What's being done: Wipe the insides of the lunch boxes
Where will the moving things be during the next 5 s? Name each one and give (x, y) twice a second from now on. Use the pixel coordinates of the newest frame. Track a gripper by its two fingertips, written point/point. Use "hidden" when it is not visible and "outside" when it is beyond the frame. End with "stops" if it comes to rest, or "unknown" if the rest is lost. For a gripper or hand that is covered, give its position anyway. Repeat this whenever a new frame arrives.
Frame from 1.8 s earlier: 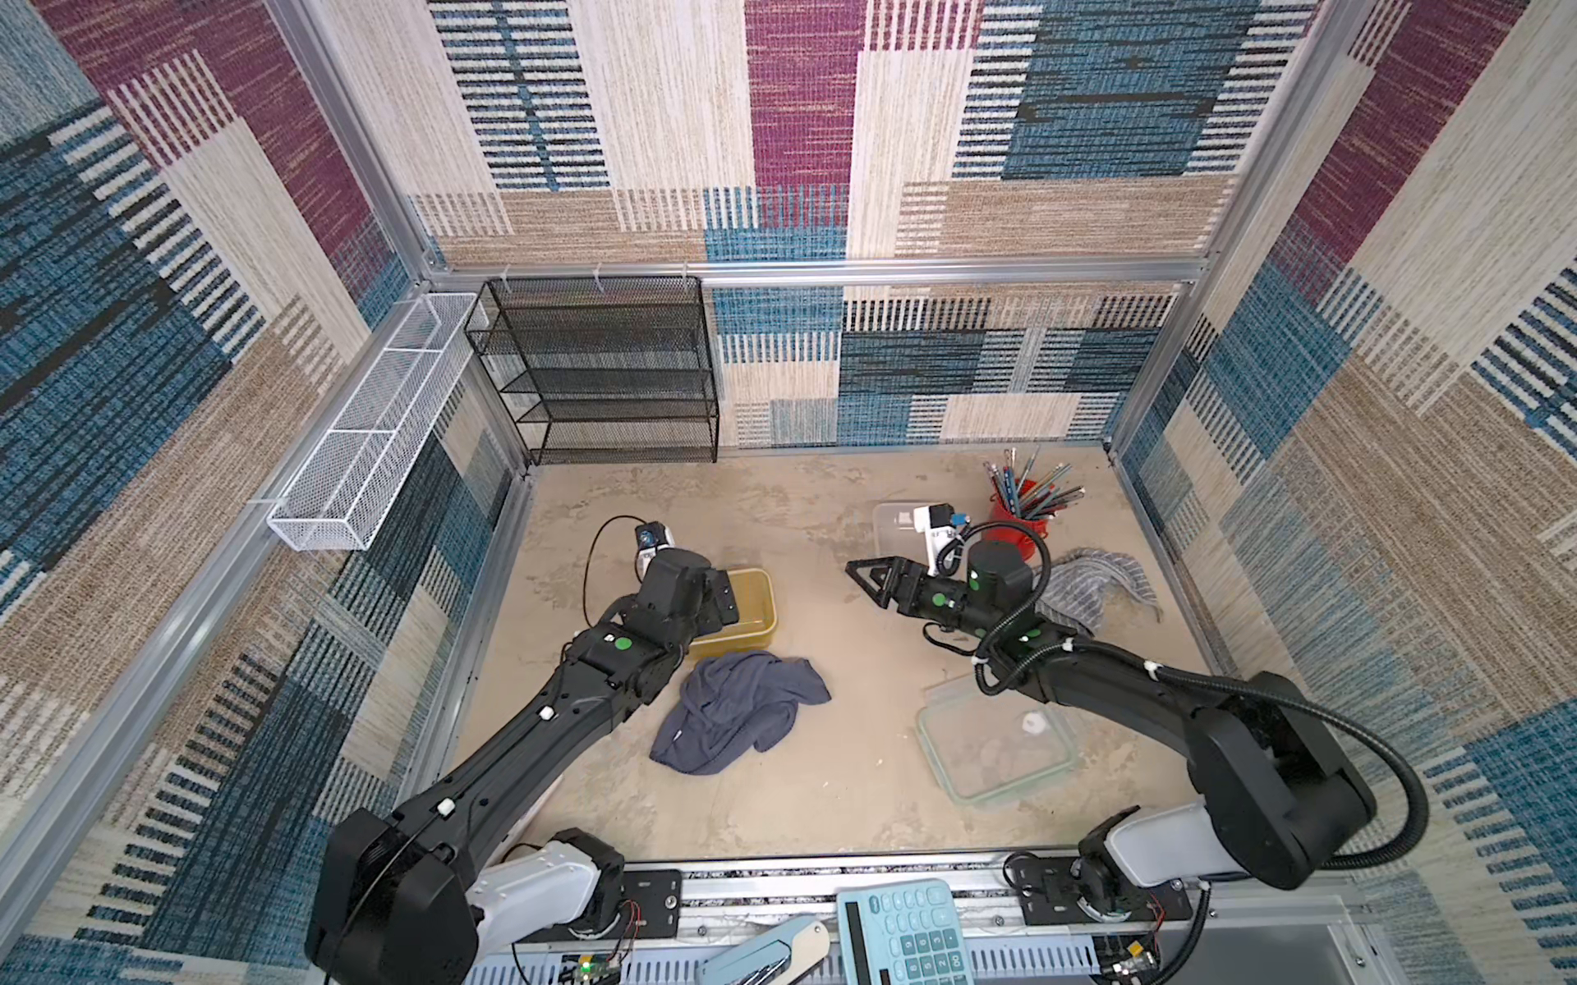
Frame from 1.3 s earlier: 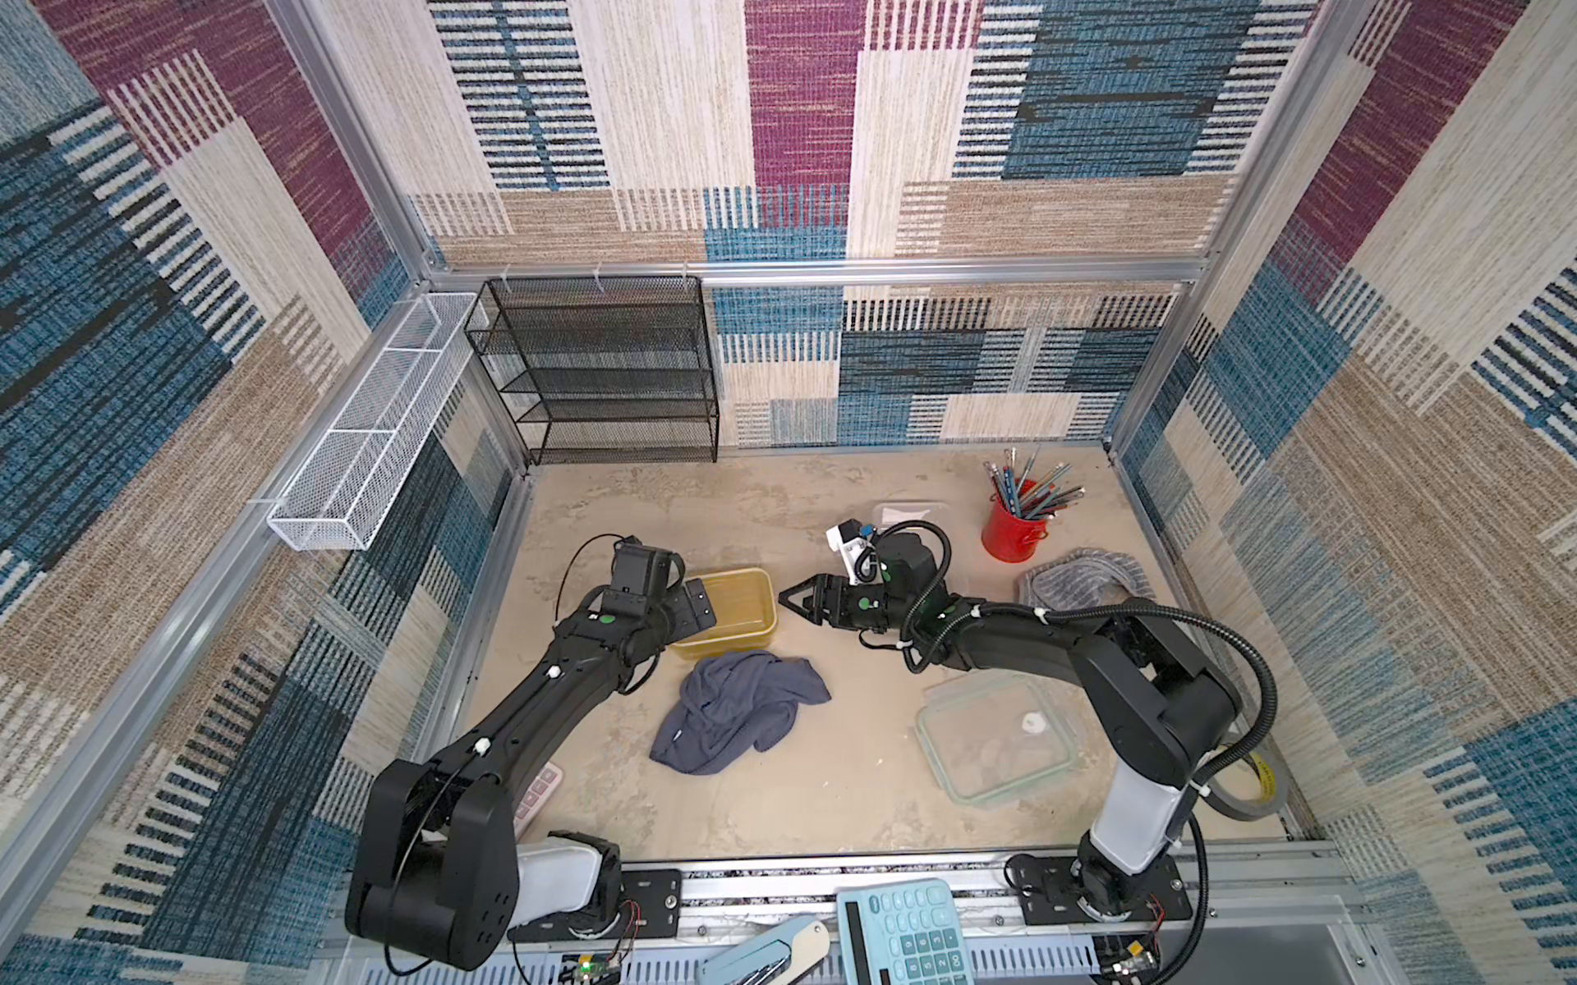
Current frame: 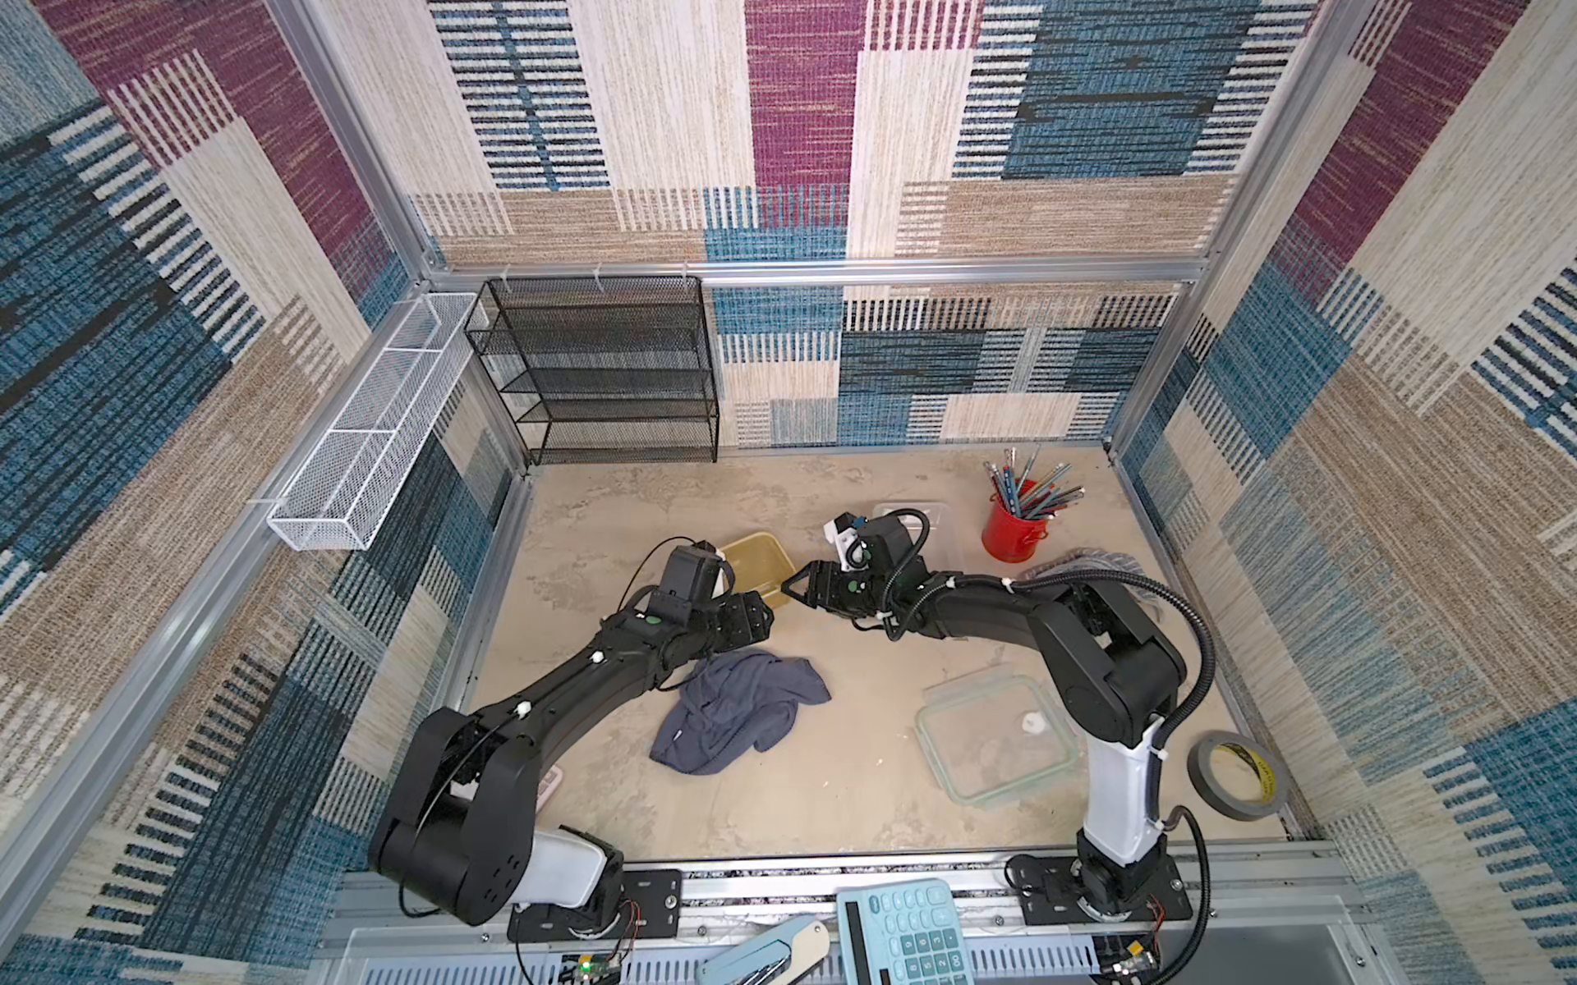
robot's left gripper: (731, 629)/(771, 616) (679, 565)/(739, 552) (673, 546)/(729, 540) (692, 554)/(737, 552) (706, 579)/(741, 574) (709, 607)/(743, 599) (698, 588)/(739, 578) (696, 593)/(736, 581) (702, 593)/(740, 581) (693, 586)/(731, 575) (709, 591)/(739, 581)
robot's right gripper: (782, 587)/(807, 595) (776, 593)/(800, 602) (767, 593)/(785, 601) (760, 591)/(777, 599) (764, 575)/(780, 584) (768, 581)/(784, 590) (777, 568)/(797, 579) (774, 566)/(787, 576) (752, 557)/(762, 565) (755, 562)/(770, 575) (759, 566)/(769, 579)

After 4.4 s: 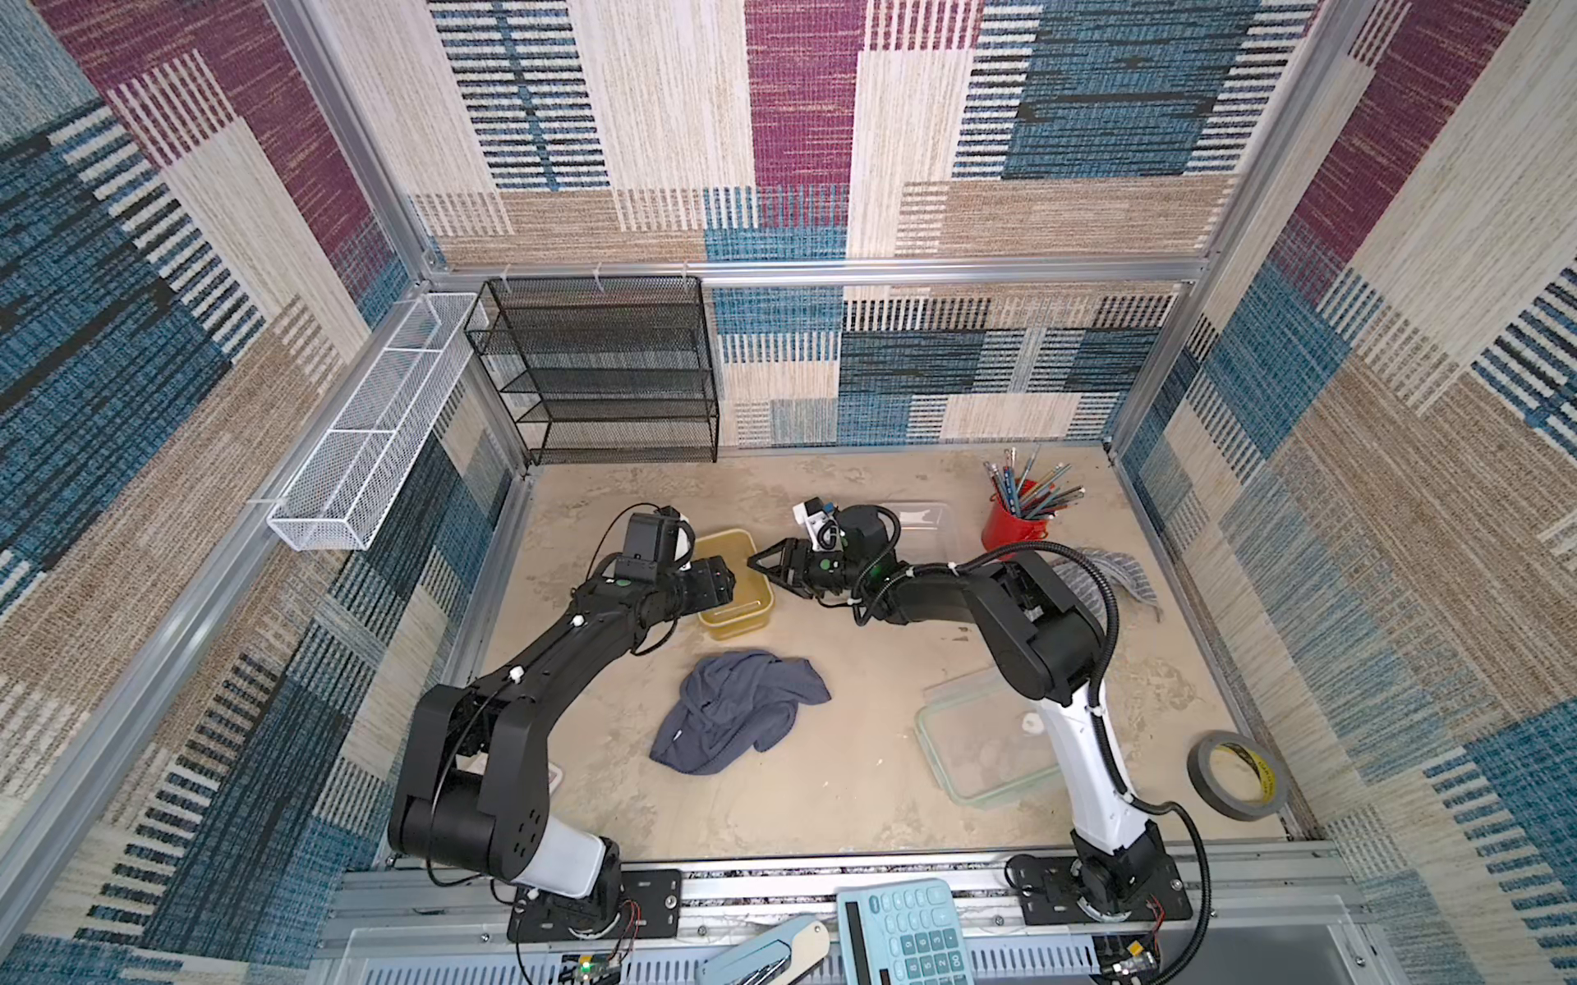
robot's left gripper: (693, 591)/(732, 579) (703, 586)/(736, 576) (712, 585)/(740, 576) (722, 583)/(746, 573) (733, 583)/(744, 578) (742, 581)/(749, 578) (751, 581)/(758, 578) (734, 581)/(746, 576) (706, 584)/(726, 576) stops

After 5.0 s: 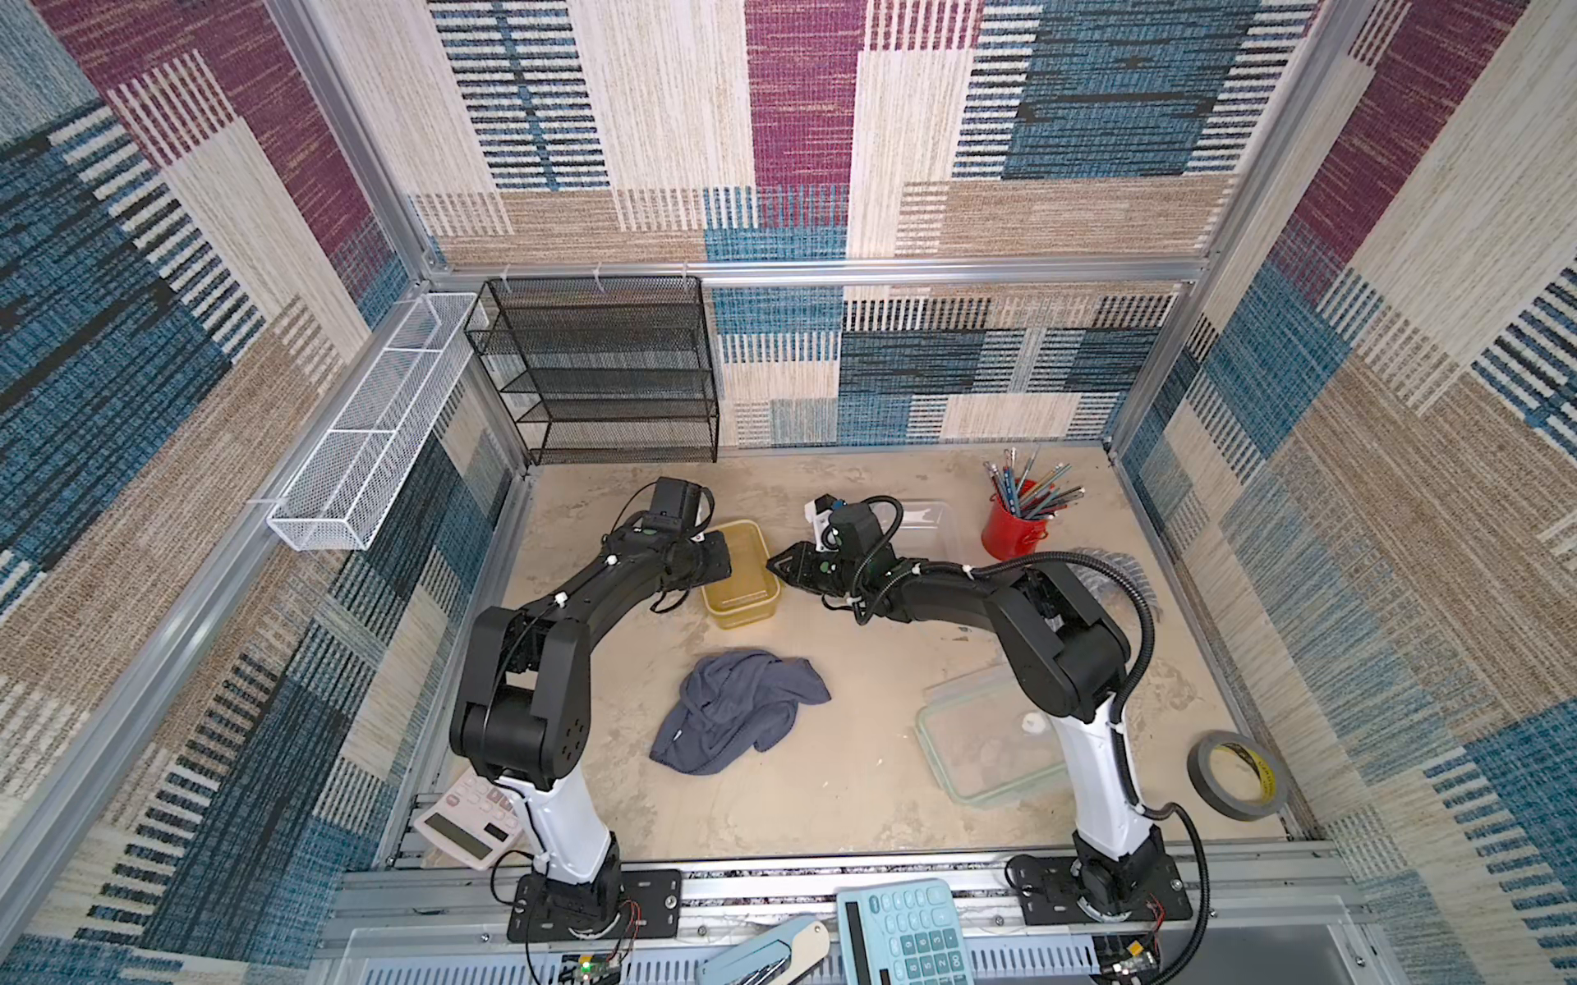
robot's left gripper: (708, 574)/(729, 567) (714, 577)/(735, 571) (733, 573)/(753, 567) (729, 587)/(752, 581) (735, 589)/(764, 582) (732, 588)/(762, 582) (737, 580)/(779, 585) (752, 598)/(799, 615) (755, 592)/(798, 608) (750, 584)/(789, 597) (756, 580)/(784, 592)
robot's right gripper: (770, 565)/(779, 569) (774, 565)/(784, 568) (784, 572)/(802, 583) (785, 551)/(812, 569) (781, 555)/(801, 571) (783, 547)/(797, 560) (784, 549)/(798, 561) (783, 543)/(795, 557) stops

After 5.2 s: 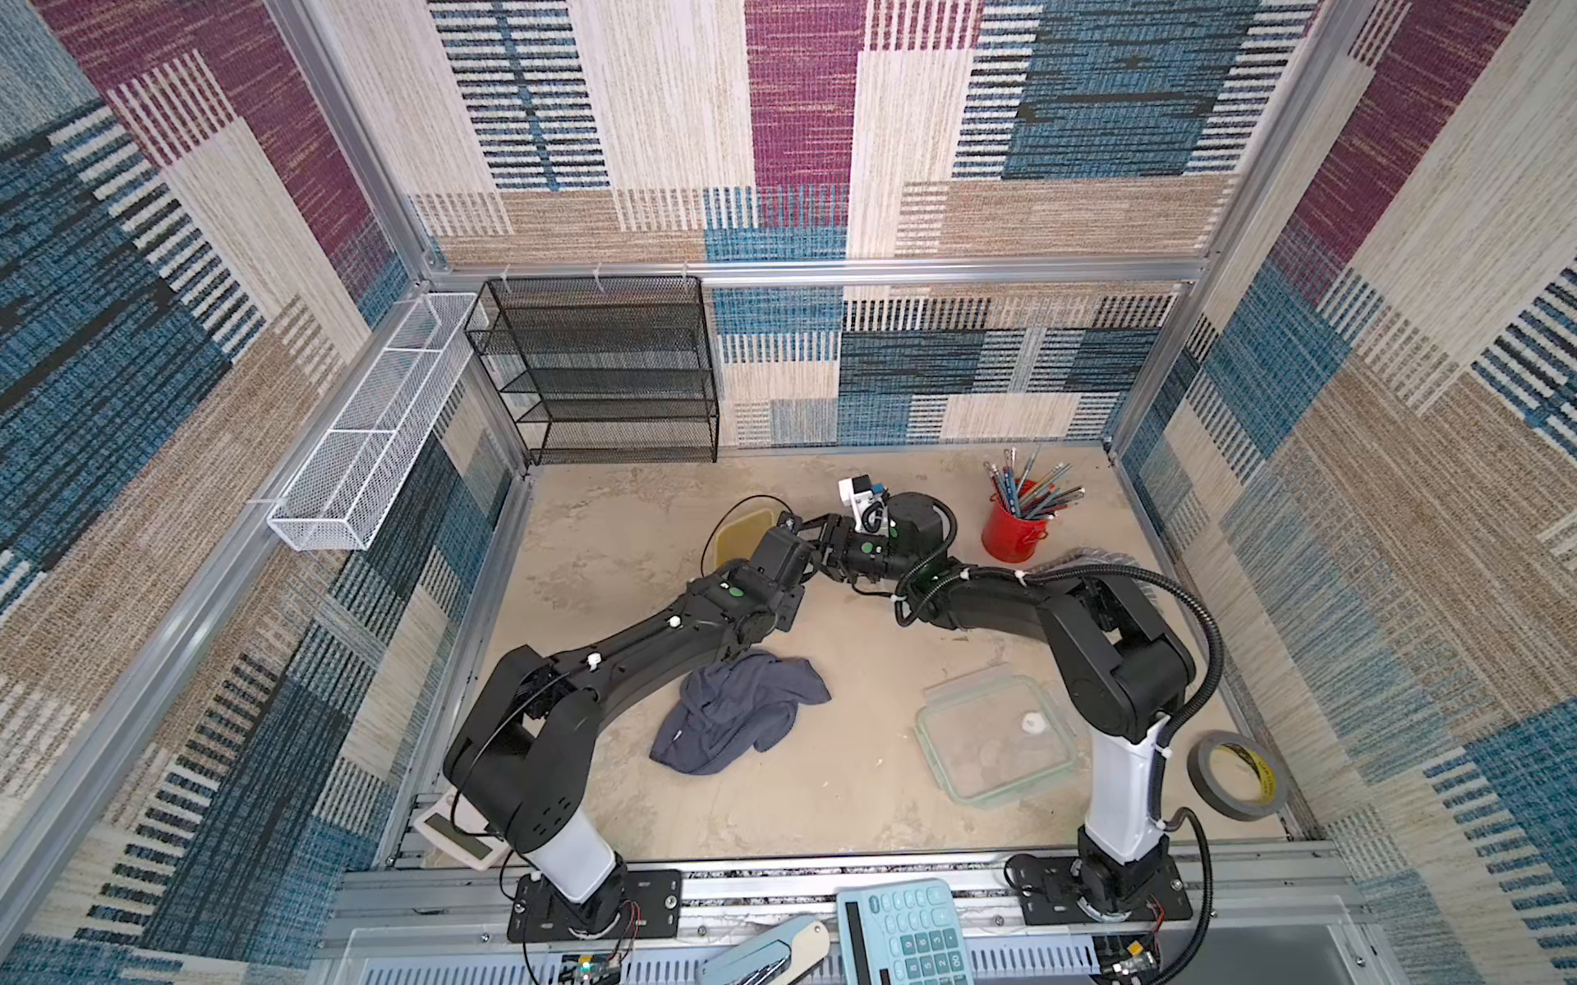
yellow lunch box with hinged lid: (756, 569) (760, 569) (763, 572) (764, 574) (762, 574) (761, 574) (761, 574) (764, 571) (778, 571) (781, 574) (790, 585)
robot's left gripper: (755, 579)/(780, 589) (752, 575)/(772, 583) (746, 578)/(763, 585) (746, 575)/(765, 582) (750, 600)/(782, 617) (755, 604)/(787, 625) (748, 595)/(776, 612) (752, 586)/(771, 596) (739, 575)/(751, 579) stops
robot's right gripper: (783, 532)/(794, 547) (792, 534)/(807, 550) (792, 550)/(808, 561) (791, 567)/(805, 575) (792, 567)/(802, 573) (793, 564)/(805, 570) (796, 567)/(808, 572) (800, 566)/(812, 571) (804, 564)/(817, 568) (802, 560)/(829, 568) (809, 546)/(852, 548)

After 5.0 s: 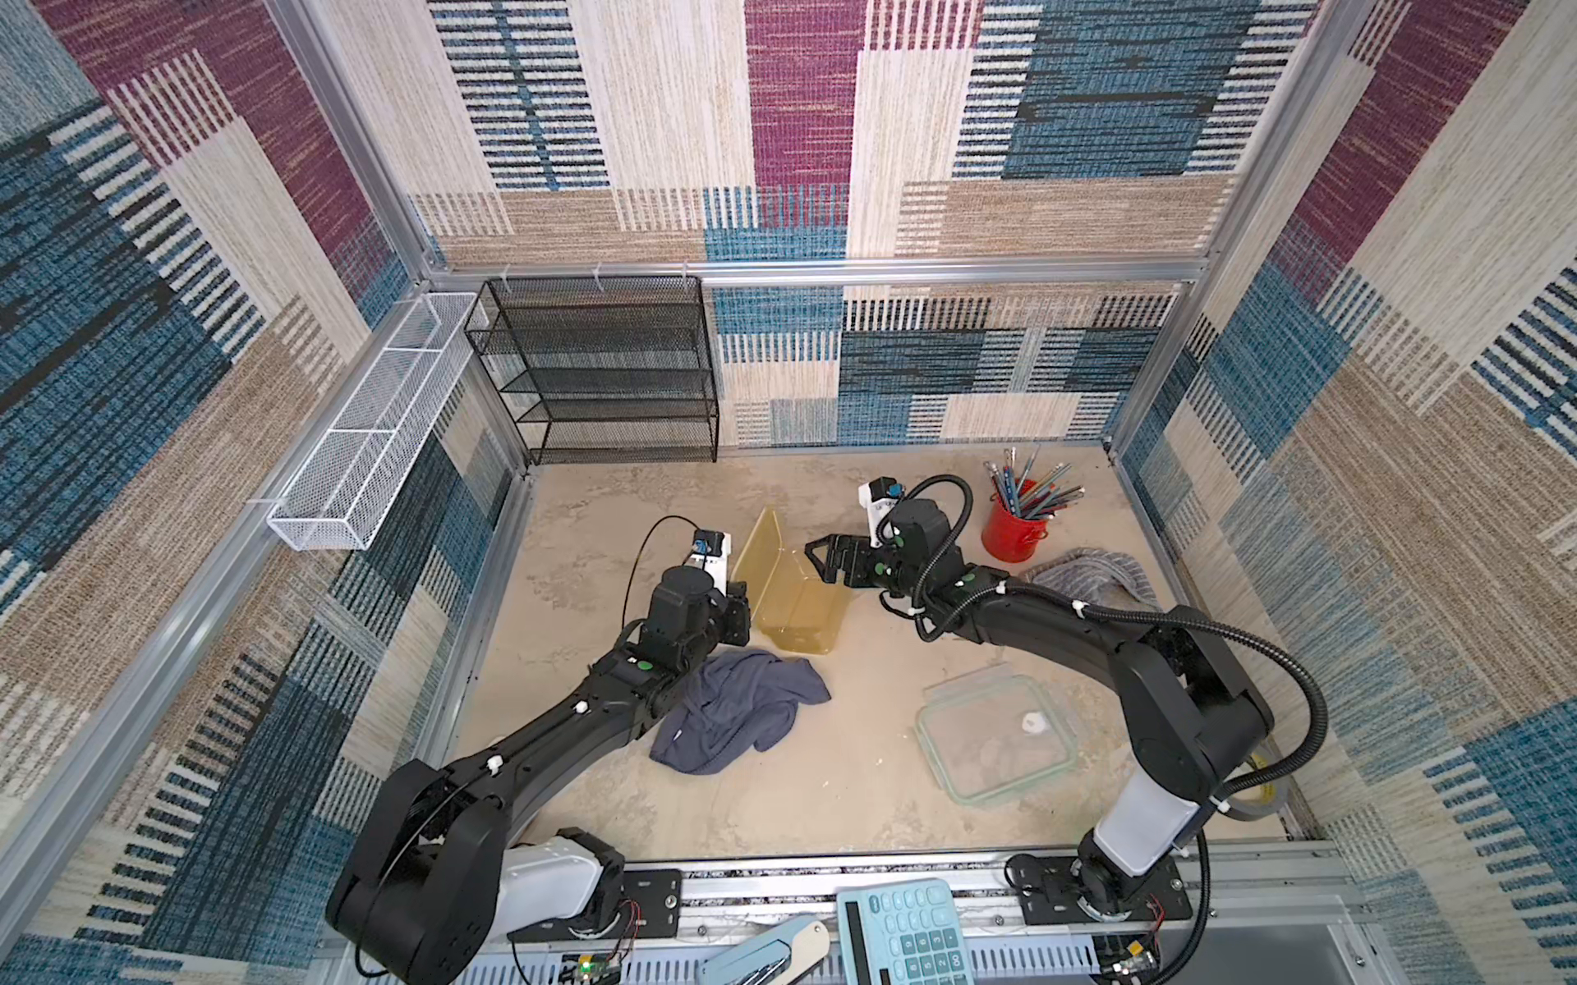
yellow lunch box with hinged lid: (791, 586) (766, 570) (750, 560) (751, 561) (748, 566) (754, 580) (764, 597) (767, 600) (768, 599) (769, 608) (767, 613)
dark blue cloth: (737, 709) (737, 709) (730, 706) (715, 696) (726, 684) (756, 650) (804, 566) (806, 590) (793, 624) (785, 640) (778, 645)
robot's left gripper: (734, 585)/(743, 586) (715, 563)/(724, 563) (691, 549)/(700, 549) (692, 556)/(701, 556) (685, 562)/(695, 561) (692, 578)/(702, 577) (707, 595)/(716, 596) stops
robot's right gripper: (809, 547)/(853, 549) (783, 587)/(834, 584) (712, 698)/(770, 680) (705, 699)/(763, 677) (742, 690)/(747, 688) (773, 636)/(779, 632) (811, 562)/(815, 558) (807, 591)/(809, 586) (788, 626)/(790, 620) (774, 659)/(775, 653) (771, 669)/(772, 665)

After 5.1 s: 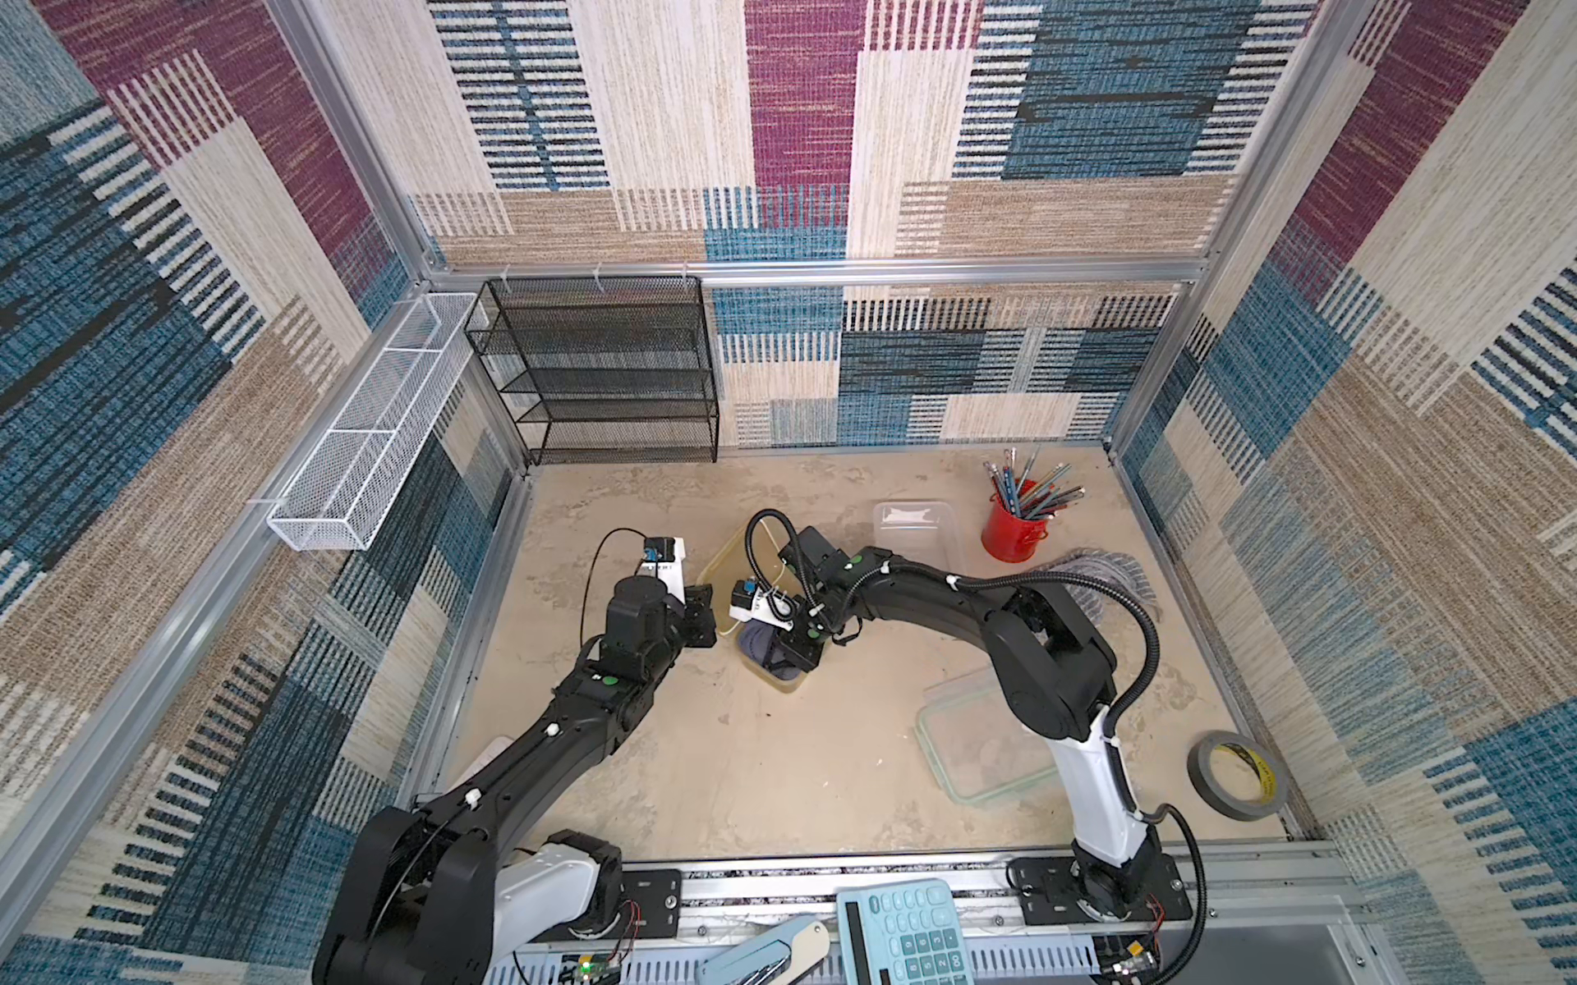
yellow lunch box with hinged lid: (766, 613) (770, 623) (764, 613) (765, 590) (772, 584) (772, 580) (767, 583) (764, 586) (765, 586) (777, 582) (788, 579)
dark blue cloth: (776, 645) (778, 655) (777, 640) (792, 606) (798, 584) (794, 587) (785, 609) (781, 621) (791, 612) (806, 595) (813, 584)
robot's left gripper: (703, 590)/(712, 589) (698, 592)/(706, 592) (693, 594)/(702, 594) (698, 601)/(706, 601) (711, 601)/(719, 602) (719, 595)/(726, 596) (713, 585)/(722, 586) (707, 583)/(715, 583) (708, 591)/(716, 592) (721, 597)/(729, 598) (733, 603)/(741, 604)
robot's right gripper: (768, 670)/(769, 665) (770, 688)/(772, 685) (780, 664)/(783, 660) (804, 615)/(807, 611) (803, 588)/(807, 584) (784, 591)/(787, 588) (766, 622)/(769, 618) (772, 649)/(776, 644) (800, 628)/(805, 621) (818, 600)/(823, 594) (812, 576)/(817, 570)

